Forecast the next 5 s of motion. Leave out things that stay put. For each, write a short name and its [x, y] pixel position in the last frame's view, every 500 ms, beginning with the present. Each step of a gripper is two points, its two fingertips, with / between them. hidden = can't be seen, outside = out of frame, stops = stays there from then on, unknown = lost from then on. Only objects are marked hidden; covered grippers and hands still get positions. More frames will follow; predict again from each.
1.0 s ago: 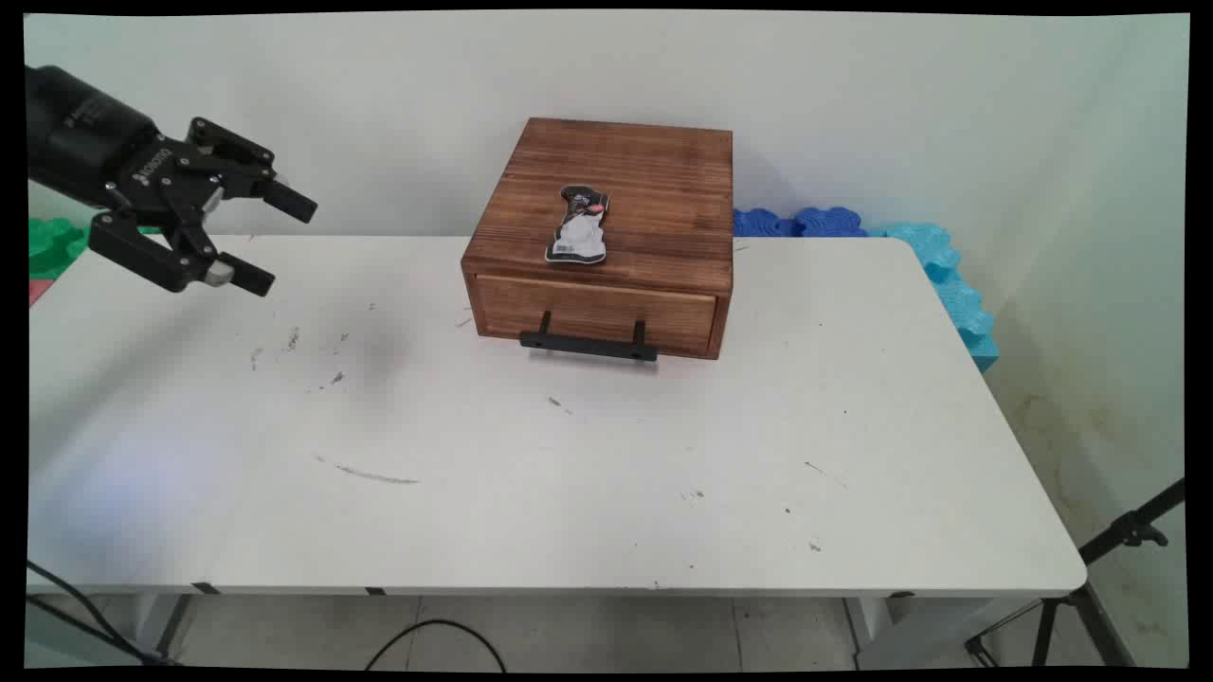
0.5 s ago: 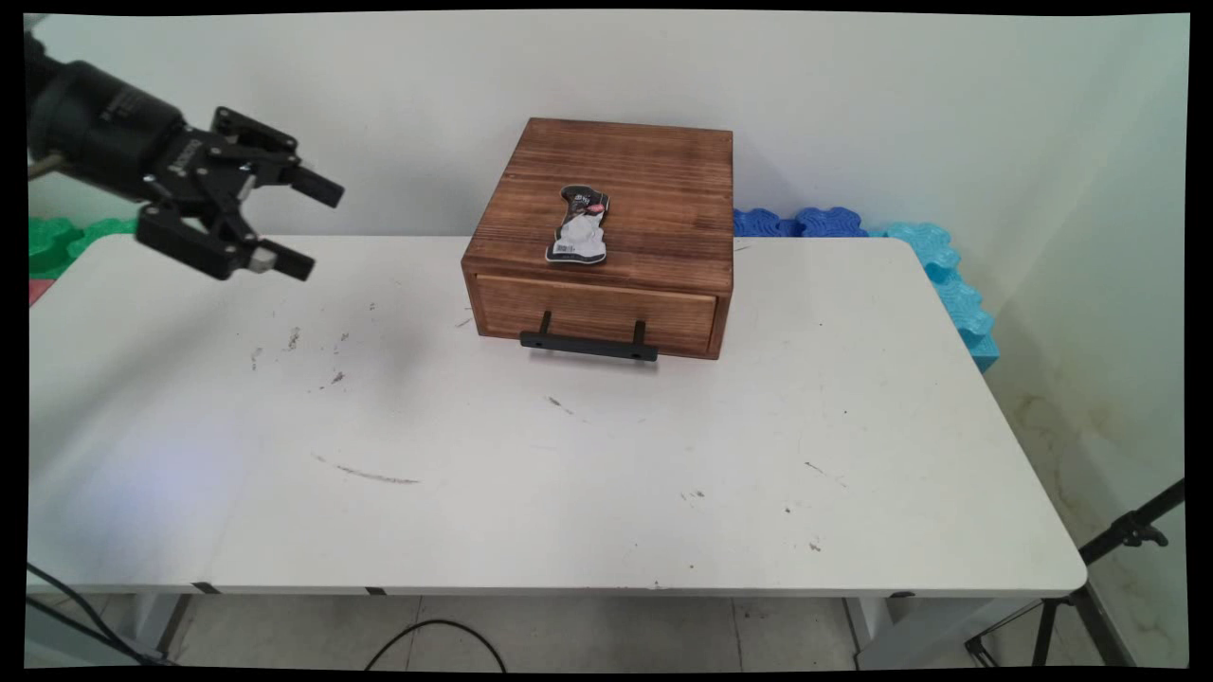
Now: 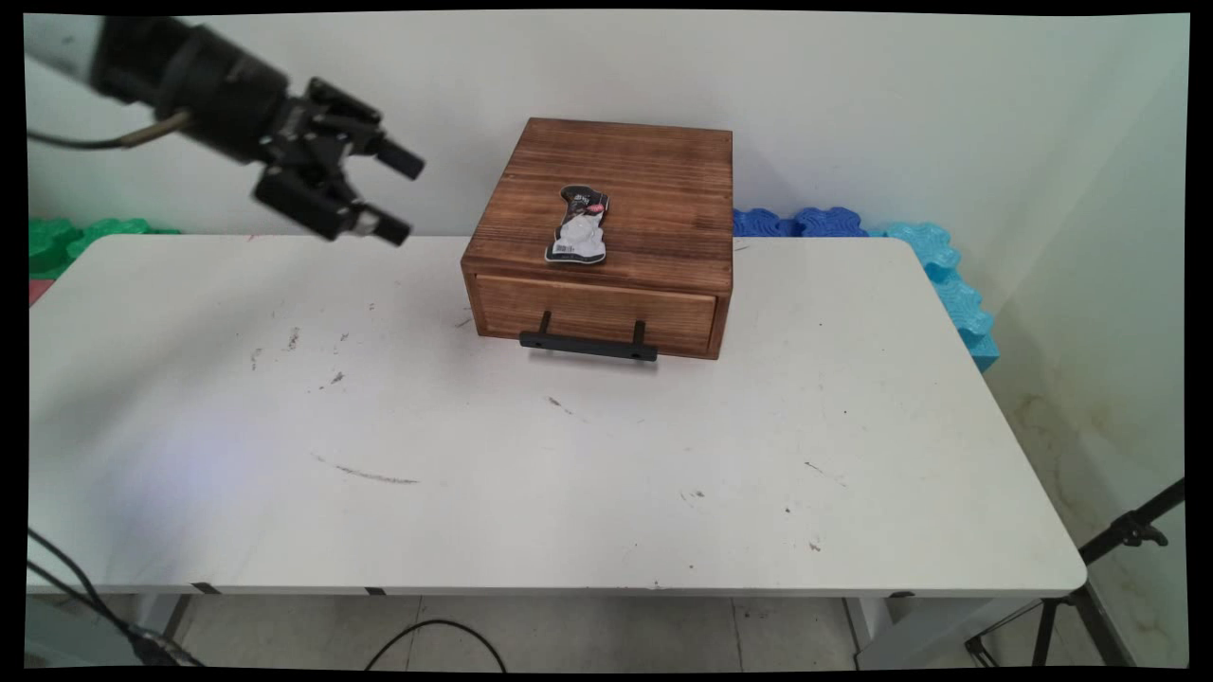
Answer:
wooden drawer with black handle: [606, 254] [606, 254] [606, 254] [606, 254] [606, 254] [606, 258] [606, 263] [605, 276] [601, 294] [599, 315] [595, 341]
black two-finger gripper: [417, 169]/[404, 235] [495, 185]/[486, 249] [529, 231]/[521, 295] [560, 281]/[553, 344] [591, 330]/[586, 392] [597, 343]/[595, 406] [602, 357]/[602, 422] [596, 376]/[596, 444] [586, 396]/[582, 468] [575, 424]/[569, 498] [565, 453]/[557, 532]

